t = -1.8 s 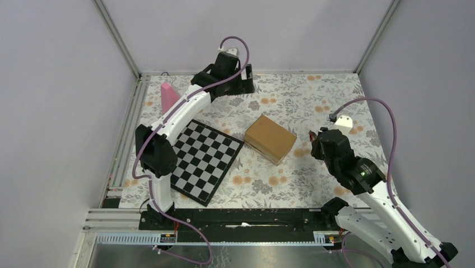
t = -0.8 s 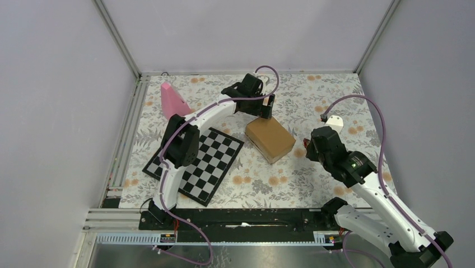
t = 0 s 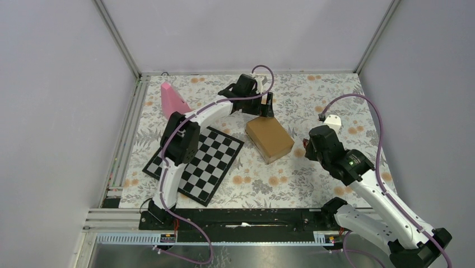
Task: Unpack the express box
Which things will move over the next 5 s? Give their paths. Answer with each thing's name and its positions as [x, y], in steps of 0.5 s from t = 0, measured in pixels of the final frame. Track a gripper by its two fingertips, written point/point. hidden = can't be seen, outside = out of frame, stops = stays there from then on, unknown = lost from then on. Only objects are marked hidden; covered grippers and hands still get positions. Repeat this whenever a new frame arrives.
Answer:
brown cardboard box: [269, 139] [271, 136] [272, 134] [274, 133] [276, 133] [276, 129] [274, 125] [274, 124] [272, 126] [270, 130] [266, 134]
robot's left gripper: [257, 112]/[273, 115] [257, 110]/[275, 113] [261, 108]/[280, 112] [262, 108]/[281, 112] [261, 109]/[280, 111] [256, 106]/[275, 106] [254, 101]/[273, 101] [252, 101]/[272, 102] [251, 103]/[270, 104] [250, 107]/[269, 108] [248, 111]/[268, 112]
robot's right gripper: [308, 147]/[312, 148] [306, 145]/[311, 146] [305, 144]/[310, 145] [302, 138]/[307, 139] [310, 135]/[314, 135] [309, 135]/[313, 136] [301, 131]/[305, 132] [305, 124]/[309, 125] [303, 117]/[308, 118] [301, 113]/[305, 114] [300, 113]/[304, 113]

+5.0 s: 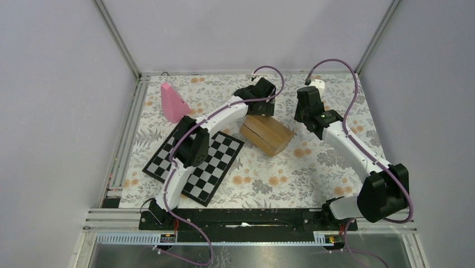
brown cardboard box: [266, 134] [265, 140] [264, 144] [264, 144] [264, 144] [264, 144] [266, 142] stops
red utility knife: hidden hidden hidden [303, 116] [309, 118] [311, 120] [313, 122] [314, 124] [312, 131] [309, 142] [304, 149]
robot's left gripper: [248, 111]/[268, 113] [245, 108]/[265, 111] [245, 106]/[265, 110] [245, 107]/[267, 112] [261, 122]/[283, 126] [272, 133]/[294, 135] [275, 126]/[296, 126] [267, 132]/[287, 132] [270, 112]/[290, 113] [239, 113]/[262, 114] [224, 152]/[246, 153]
robot's right gripper: [300, 113]/[304, 113] [297, 112]/[301, 112] [298, 112]/[302, 113] [301, 115]/[305, 116] [308, 118]/[312, 119] [309, 121]/[313, 122] [313, 123]/[317, 124] [313, 123]/[317, 124] [311, 129]/[315, 130] [309, 142]/[313, 143] [301, 148]/[305, 148]

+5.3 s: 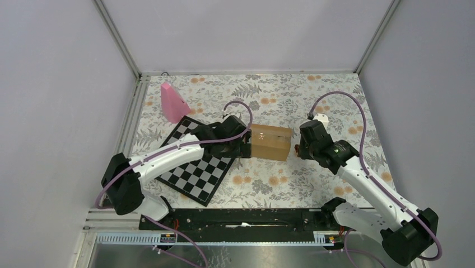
brown cardboard box: [268, 142] [268, 141] [268, 135] [264, 129] stops
red utility knife: [302, 151] [299, 153] [294, 151] [292, 147] [301, 146] [305, 144] [304, 142] [303, 138] [302, 134] stops
robot's left gripper: [228, 154]/[249, 155] [234, 142]/[255, 142] [235, 130]/[255, 129] [233, 121]/[254, 121] [233, 128]/[254, 125] [248, 137]/[267, 131] [251, 139]/[269, 130] [255, 132]/[271, 120] stops
robot's right gripper: [299, 150]/[304, 150] [298, 152]/[302, 153] [293, 151]/[297, 151] [288, 146]/[292, 147] [305, 151]/[308, 152] [310, 143]/[312, 145] [307, 143]/[309, 146] [306, 138]/[308, 140] stops

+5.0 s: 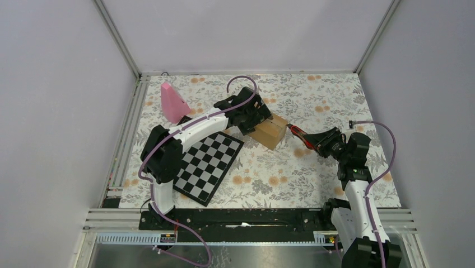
red utility knife: [300, 135] [300, 135] [299, 136] [298, 136] [298, 136] [297, 137] [297, 137] [296, 138] [295, 139] [293, 140] [291, 142]
robot's left gripper: [254, 129]/[271, 117] [254, 130]/[271, 117] [255, 130]/[272, 117] [261, 132]/[277, 119] [262, 134]/[278, 121] [263, 134]/[279, 120] [263, 134]/[279, 120] [265, 135]/[280, 122] [264, 136]/[280, 123] [261, 135]/[276, 122] [255, 135]/[271, 121]
robot's right gripper: [305, 136]/[306, 138] [304, 136]/[305, 138] [303, 136]/[304, 138] [302, 136]/[303, 139] [301, 137]/[301, 139] [298, 139]/[299, 141] [298, 139]/[298, 141] [297, 139]/[298, 141] [297, 140]/[297, 142] [294, 142]/[295, 144] [292, 143]/[293, 145]

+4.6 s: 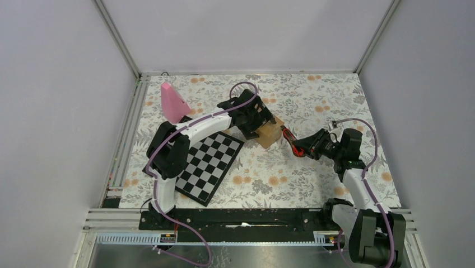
red utility knife: [292, 141] [291, 142] [289, 143] [288, 144] [286, 144] [286, 144] [283, 144] stops
robot's left gripper: [259, 135]/[275, 122] [254, 135]/[269, 121] [254, 134]/[268, 121] [251, 132]/[263, 122] [251, 130]/[261, 123] [252, 129]/[260, 123] [253, 130]/[260, 124] [252, 132]/[263, 123] [249, 127]/[268, 116] [240, 126]/[260, 118] [234, 121]/[252, 111]
robot's right gripper: [293, 142]/[293, 145] [292, 143]/[293, 146] [289, 145]/[290, 147] [288, 144]/[289, 147] [287, 144]/[287, 147] [286, 145]/[287, 147] [283, 146]/[284, 148] stops

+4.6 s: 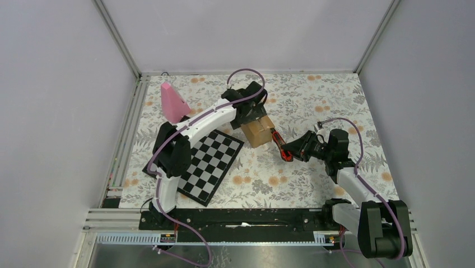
red utility knife: [282, 145] [281, 145] [280, 145] [280, 145] [280, 145] [282, 145] [280, 151] [275, 152] [275, 151] [273, 150] [270, 150]
robot's left gripper: [239, 125]/[259, 116] [234, 120]/[252, 110] [240, 118]/[251, 110] [241, 118]/[250, 112] [239, 120]/[247, 113] stops
robot's right gripper: [281, 147]/[282, 149] [281, 147]/[282, 149] [281, 147]/[282, 149] [279, 147]/[280, 149] [279, 147]/[280, 149] [282, 147]/[283, 149] [278, 155]/[279, 157] [276, 154]/[277, 156] [275, 153]/[276, 155] [274, 152]/[275, 154] [270, 152]/[271, 154]

